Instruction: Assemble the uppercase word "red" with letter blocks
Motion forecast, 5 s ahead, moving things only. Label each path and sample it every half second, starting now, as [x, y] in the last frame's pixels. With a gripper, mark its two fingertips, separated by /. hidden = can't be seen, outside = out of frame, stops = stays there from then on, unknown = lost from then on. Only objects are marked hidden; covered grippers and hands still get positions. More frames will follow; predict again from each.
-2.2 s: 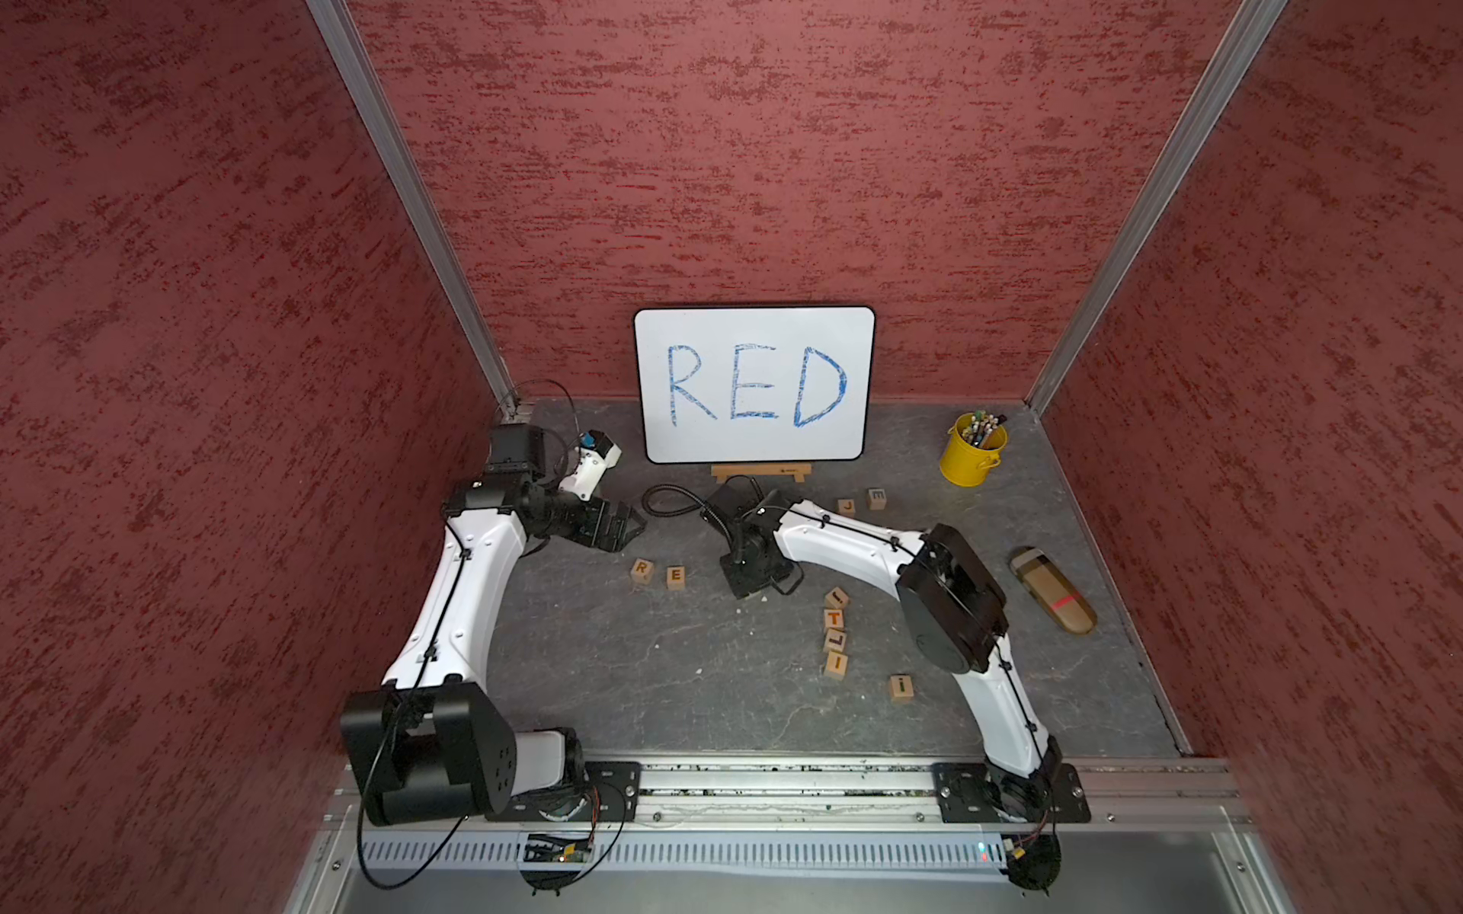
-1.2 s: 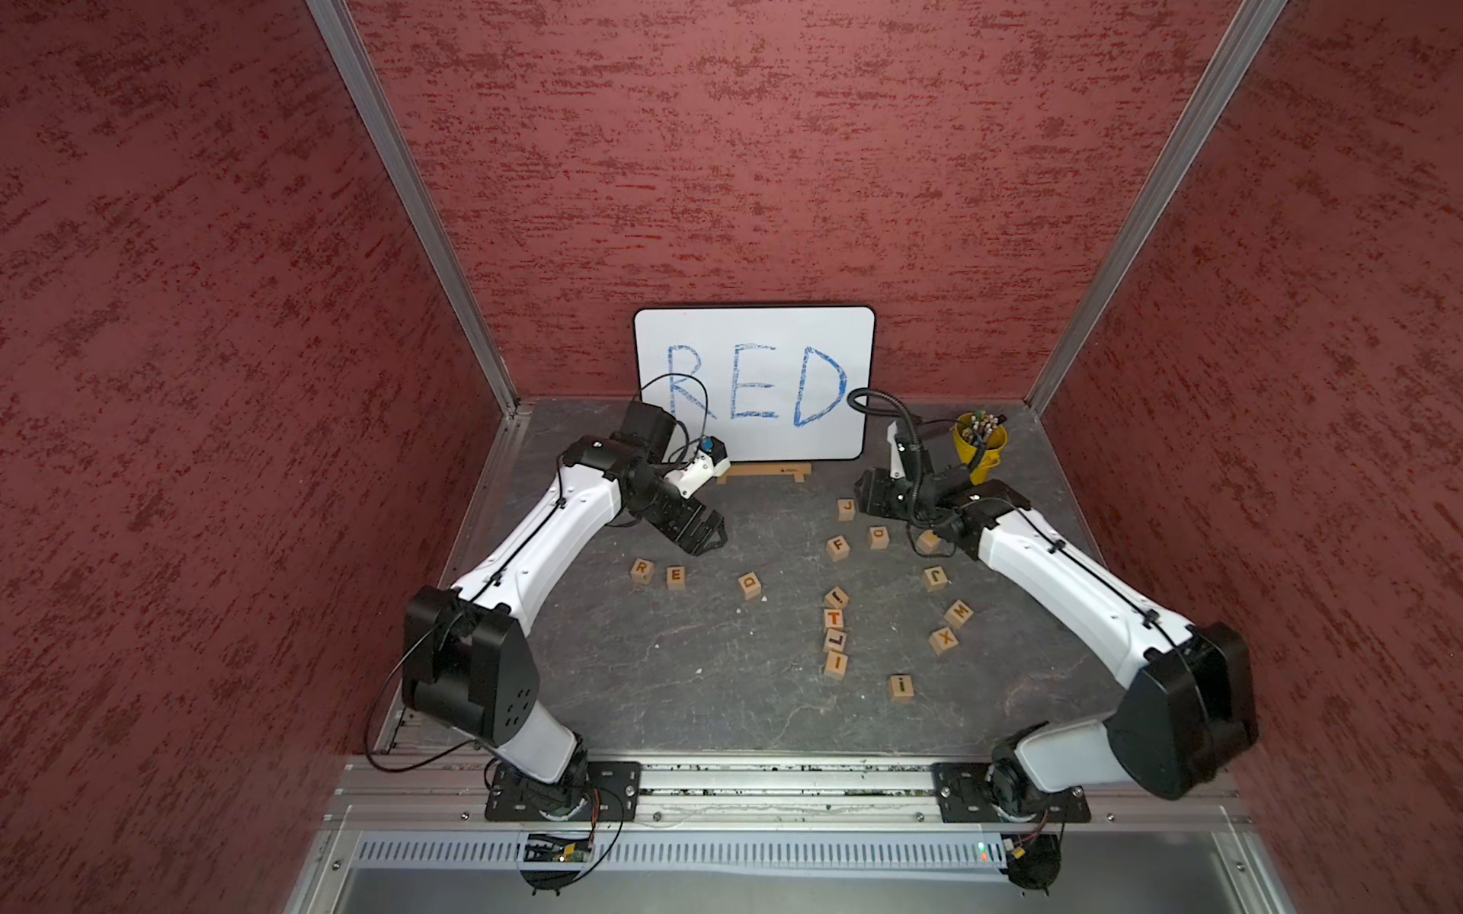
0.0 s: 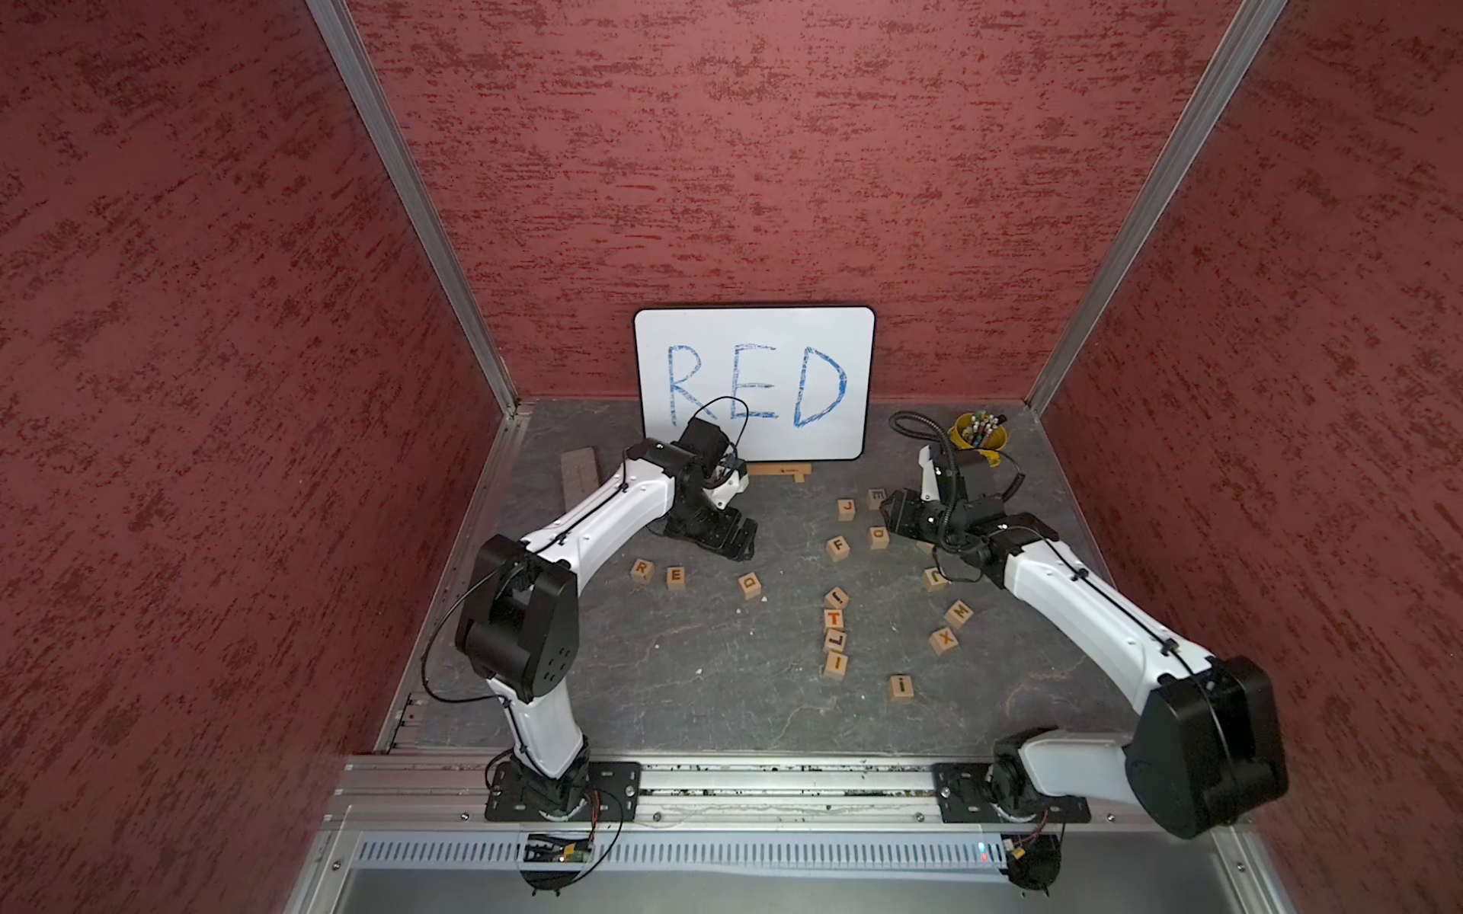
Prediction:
wooden letter block D: [750, 585] [750, 585] [750, 585] [750, 586] [750, 587] [749, 587] [747, 587] [731, 578] [718, 567] stops
robot's left gripper: [703, 539]/[750, 556] [726, 575]/[773, 591] [728, 588]/[775, 595] [725, 590]/[767, 591] [731, 585]/[767, 585] [736, 585]/[765, 587] [739, 579]/[759, 580] [725, 568]/[741, 571] [718, 559]/[732, 565] [723, 561]/[732, 573] [729, 574]/[732, 589]

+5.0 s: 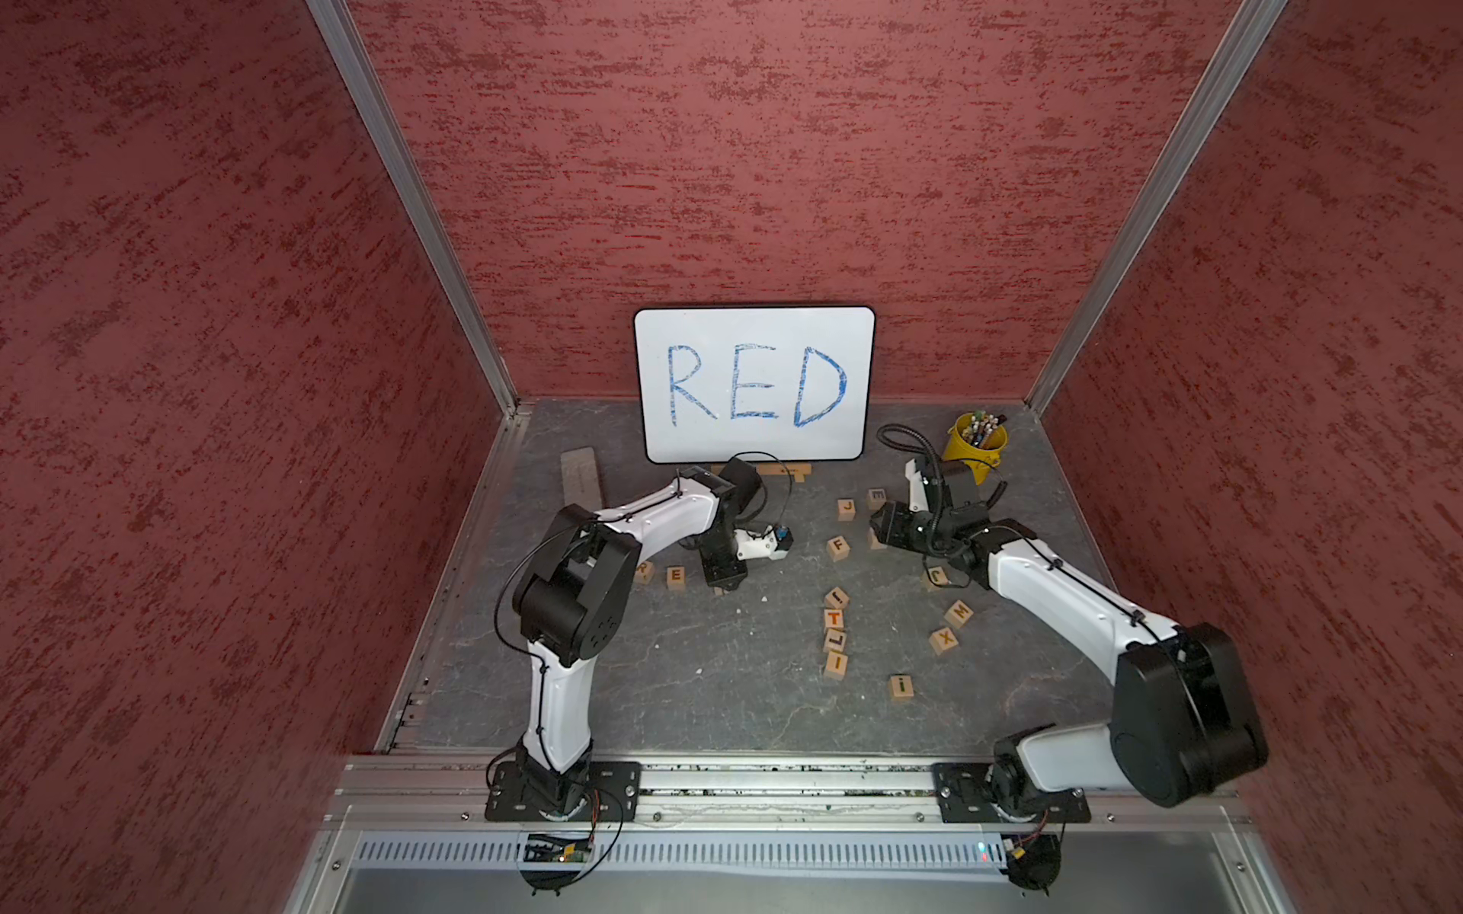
robot's left gripper: [729, 574]/[732, 589] [728, 572]/[728, 589] [720, 563]/[718, 583] [723, 542]/[722, 583] [688, 513]/[699, 565] [674, 535]/[684, 586] [673, 534]/[681, 586] [674, 532]/[680, 584] [672, 529]/[679, 580] [674, 501]/[698, 550] [576, 559]/[624, 584]
robot's right gripper: [871, 520]/[893, 525] [870, 514]/[892, 520] [869, 516]/[891, 523] [868, 516]/[890, 523] [864, 515]/[886, 521] [862, 517]/[883, 523] [864, 514]/[885, 521] [864, 514]/[885, 521] [865, 515]/[886, 522] [861, 514]/[882, 520] [810, 514]/[830, 516]

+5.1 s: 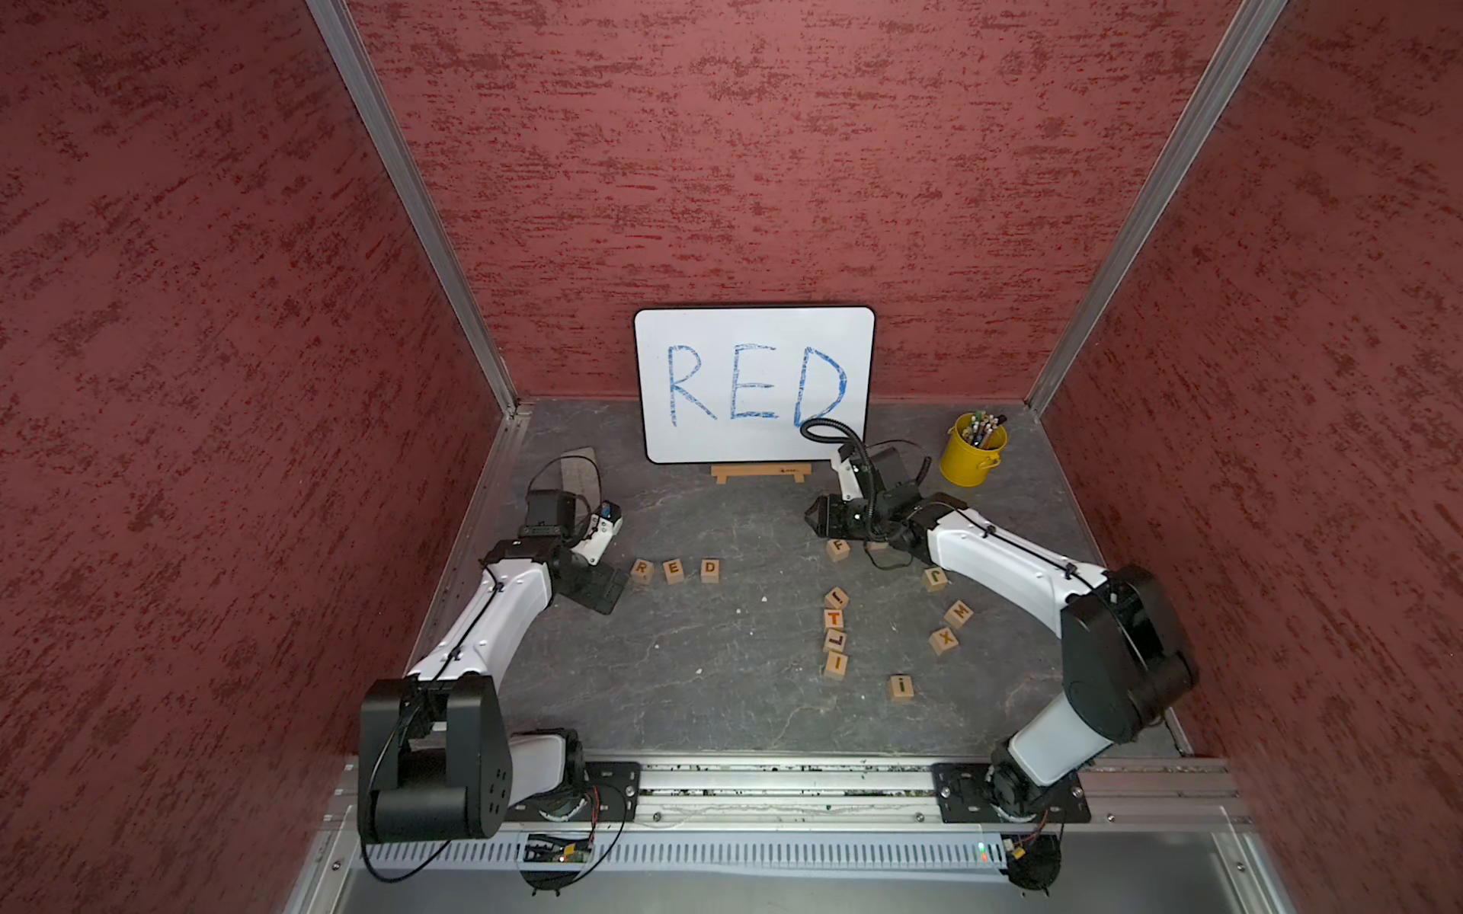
robot's left gripper: [570, 565]/[618, 590] [568, 555]/[615, 578] [580, 549]/[626, 573] [586, 551]/[631, 575] [574, 516]/[625, 537] [572, 525]/[626, 527] [564, 559]/[616, 556] [561, 524]/[611, 519] [581, 516]/[631, 517] stops
robot's right gripper: [806, 516]/[827, 518] [805, 518]/[825, 520] [805, 518]/[826, 519] [806, 518]/[827, 520] [810, 510]/[841, 511] [834, 497]/[883, 493] [872, 491]/[927, 489] [924, 506]/[982, 511] [958, 506]/[1016, 518] stops

